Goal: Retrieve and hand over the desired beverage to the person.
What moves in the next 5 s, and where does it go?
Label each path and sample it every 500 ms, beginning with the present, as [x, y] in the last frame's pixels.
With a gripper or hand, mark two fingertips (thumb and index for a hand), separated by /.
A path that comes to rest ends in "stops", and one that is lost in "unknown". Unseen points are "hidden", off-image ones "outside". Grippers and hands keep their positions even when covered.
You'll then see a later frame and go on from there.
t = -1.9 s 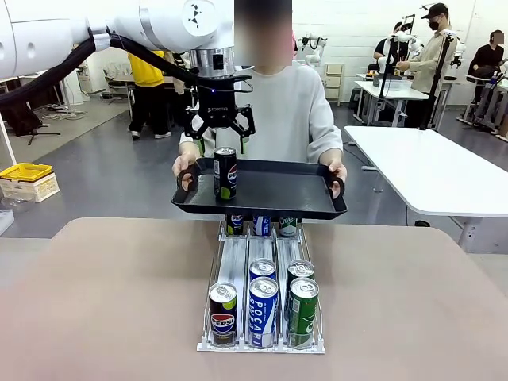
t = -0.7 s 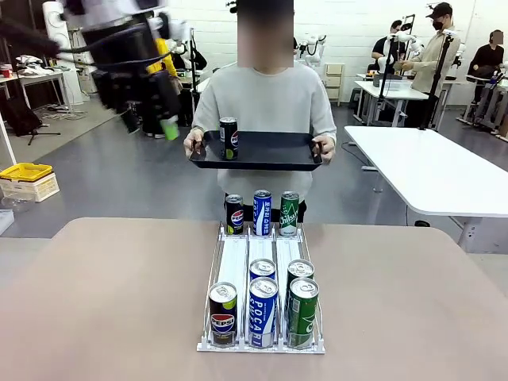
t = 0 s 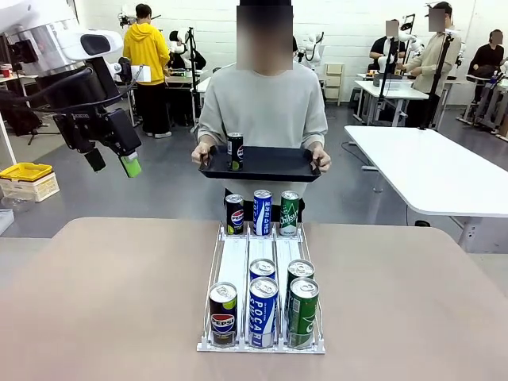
green Chilsung can: [289, 214] [289, 214] [289, 214] [289, 214] [289, 214] [292, 198] [294, 171] [295, 135] [294, 126] [292, 150] [290, 174]
hand on the right: [315, 156]/[315, 164] [315, 157]/[314, 165] [318, 157]/[317, 165] [289, 177]/[307, 187] [279, 193]/[302, 202] [282, 178]/[304, 187] [285, 150]/[307, 158] [285, 111]/[309, 119] [283, 102]/[308, 109] [282, 128]/[305, 135] [280, 153]/[302, 161]
robot's left gripper: [134, 175]/[102, 171] [134, 176]/[103, 171] [134, 176]/[103, 171] [90, 131]/[59, 137] [20, 120]/outside outside outside outside outside outside outside

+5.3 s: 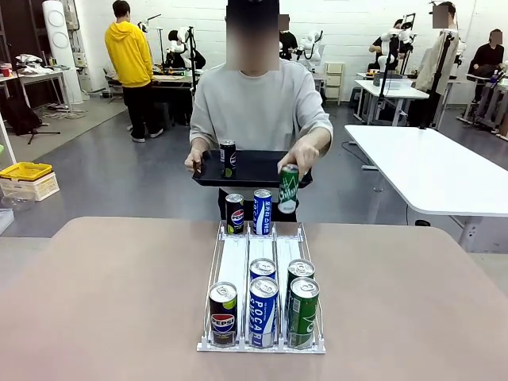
black serving tray: [252, 169] [252, 169] [253, 169] [254, 169] [255, 169] [257, 167] [257, 164] [256, 161] [255, 159] [253, 156] [257, 151]
black Pepsi can: [228, 159] [228, 159] [228, 159] [230, 159] [231, 158] [233, 157] [233, 153] [232, 149] [231, 145] [229, 141] [233, 136]
green Chilsung can: [288, 189] [289, 206] [289, 213] stops
hand on the left: [197, 162]/[196, 168] [197, 162]/[196, 168] [197, 162]/[196, 168] [198, 161]/[197, 168] [199, 161]/[198, 168] [201, 160]/[199, 167] [202, 156]/[199, 163] [199, 152]/[197, 160] [197, 149]/[194, 156] [194, 145]/[192, 153] [199, 141]/[197, 148]
hand on the right: [279, 169]/[300, 176] [279, 187]/[300, 194] [287, 182]/[310, 196] [301, 167]/[311, 179] [308, 161]/[309, 170] [310, 159]/[311, 168] [312, 153]/[313, 162] outside outside outside outside
robot's right gripper: outside outside/[504, 180] [426, 210]/[380, 207] [406, 233]/[360, 232] [405, 233]/[359, 232] [400, 236]/[353, 234] [351, 266]/[301, 262] [333, 283]/[284, 281] stops

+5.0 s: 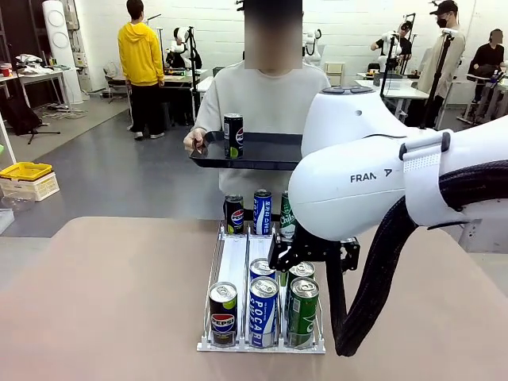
green Chilsung can: [302, 313] [302, 313] [302, 313] [302, 313] [302, 313] [302, 313] [303, 312] [304, 312] [306, 278] [309, 221] [311, 165]
green Chilsung can: [299, 292] [299, 292] [299, 292] [299, 292] [299, 292] [299, 292] [299, 292] [299, 292] [300, 297] [301, 304] [302, 311]
robot's right gripper: [331, 285]/[284, 284] [327, 293]/[281, 293] [329, 294]/[282, 294] [331, 293]/[285, 292] [332, 294]/[286, 293] [331, 299]/[286, 298] [324, 304]/[290, 304] [321, 304]/[293, 304] [324, 286]/[293, 285] [338, 197]/[300, 191] [332, 143]/[296, 135]

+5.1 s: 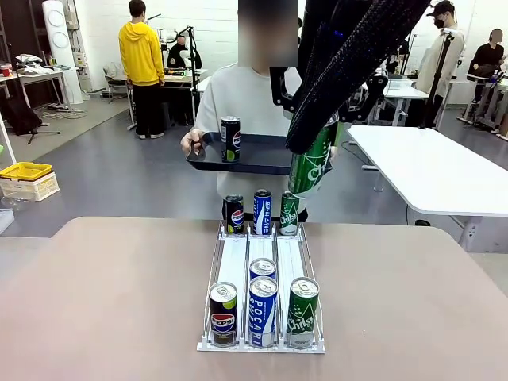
black serving tray: [256, 154] [256, 171] [256, 191] [256, 196] [256, 200] [257, 204] [262, 206] [264, 207] [265, 205] [264, 208] [263, 209]
black Pepsi can: [230, 139] [226, 154] [221, 174] [220, 179] [218, 185] [218, 189] [223, 191] [226, 191] [227, 189] [227, 193] [226, 195]
green Chilsung can: [312, 153] [311, 155] [310, 156] [309, 153] [308, 151] [307, 151] [303, 159] [298, 173] [293, 184] [292, 192] [291, 195]
hand on the left: [195, 141]/[195, 149] [186, 154]/[187, 162] [175, 171]/[178, 181] [174, 177]/[176, 187] [172, 183]/[175, 192] [171, 188]/[175, 197] [175, 189]/[179, 197] [178, 188]/[182, 197] [180, 186]/[183, 195] [181, 189]/[183, 199] [180, 191]/[183, 200]
hand on the right: [325, 148]/[329, 160] [325, 159]/[333, 175] [325, 175]/[338, 193] [326, 176]/[338, 196] [327, 176]/[338, 199] [329, 177]/[339, 201] [338, 182]/[344, 203] [343, 184]/[348, 203] [344, 184]/[348, 201] [342, 187]/[346, 206] [340, 187]/[344, 206]
robot's right gripper: [331, 143]/[295, 136] [330, 146]/[292, 138] [330, 146]/[293, 138] [330, 146]/[293, 138] [330, 146]/[293, 139] [326, 132]/[294, 124] [324, 139]/[295, 132] [310, 163]/[284, 159] [306, 173]/[281, 169] [314, 172]/[275, 167] [316, 169]/[274, 165]

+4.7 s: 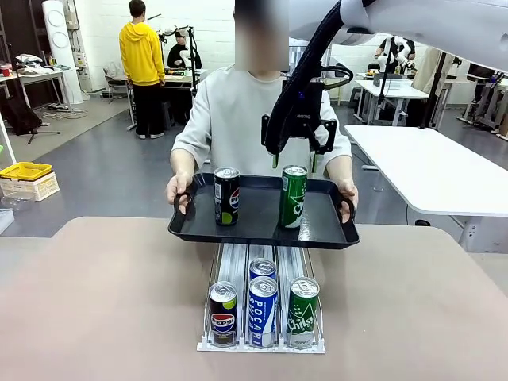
black serving tray: [264, 210] [262, 208] [264, 198] [284, 171] [321, 153] [351, 148] [375, 150] [397, 157] [418, 166] [439, 176] [441, 177]
black Pepsi can: [227, 196] [225, 195] [227, 185] [253, 158] [308, 140] [351, 139] [380, 141] [406, 148] [431, 159] [456, 169] [456, 170]
green Chilsung can: [292, 197] [290, 194] [292, 184] [311, 154] [350, 132] [373, 130] [386, 133] [402, 139] [421, 148] [440, 157] [441, 158]
hand on the left: [181, 191]/[183, 202] [180, 191]/[182, 200] [182, 182]/[185, 190] [206, 160]/[210, 170] [265, 148]/[273, 165] [319, 149]/[329, 163] [364, 157]/[368, 166] [401, 166]/[405, 174] [433, 178]/[440, 185] [464, 189]/[475, 196] [461, 191]/[468, 199]
hand on the right: [341, 189]/[344, 209] [339, 186]/[343, 205] [338, 176]/[343, 193] [342, 149]/[351, 163] [355, 129]/[365, 140] [359, 126]/[377, 137] [368, 130]/[378, 134] [381, 136]/[387, 139] [397, 145]/[401, 149] [413, 154]/[414, 159] [412, 154]/[414, 159]
robot's right gripper: [313, 171]/[276, 168] [316, 169]/[274, 165] [332, 131]/[281, 124] [440, 131]/[375, 123] [457, 177]/[398, 169] [458, 175]/[398, 168] [458, 175]/[398, 167] [458, 175]/[398, 167] [472, 160]/[422, 156] [479, 158]/[457, 157] [473, 192]/[458, 188]

